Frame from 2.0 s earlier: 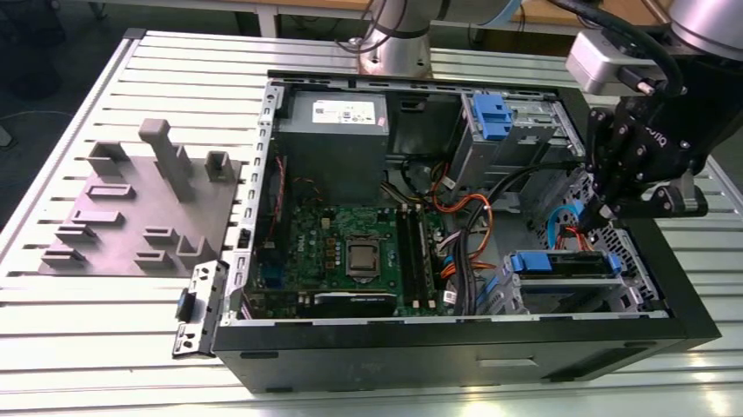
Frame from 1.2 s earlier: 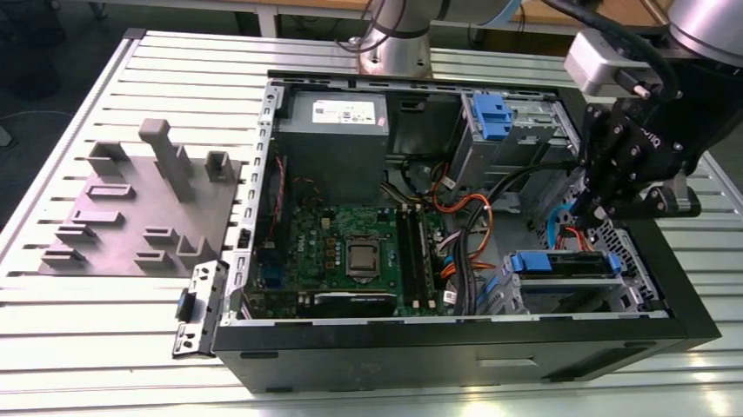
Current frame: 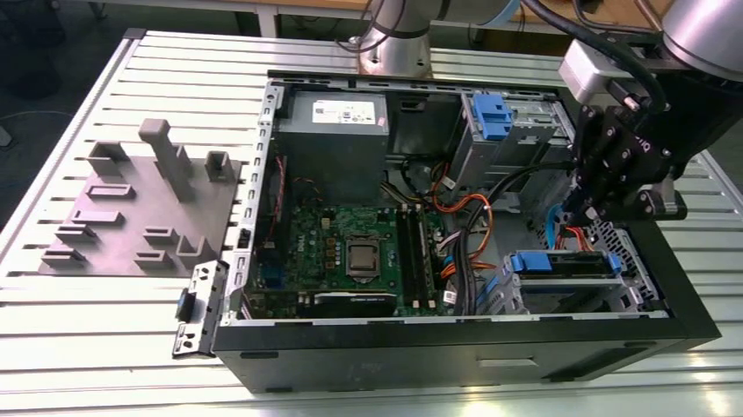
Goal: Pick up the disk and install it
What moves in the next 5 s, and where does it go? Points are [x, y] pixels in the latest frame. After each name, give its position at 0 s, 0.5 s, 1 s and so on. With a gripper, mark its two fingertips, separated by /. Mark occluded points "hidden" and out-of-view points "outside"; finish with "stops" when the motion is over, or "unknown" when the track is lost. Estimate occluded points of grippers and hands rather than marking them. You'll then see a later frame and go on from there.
gripper: [572, 210]/[579, 225] [574, 215]/[576, 220] [574, 215]/[577, 220] [574, 216]/[577, 221] [574, 216]/[577, 221] [574, 216]/[577, 221] [573, 220]/[575, 225] [572, 231]/[575, 236] [570, 238]/[572, 243] [569, 243]/[572, 249] [570, 247]/[573, 252]

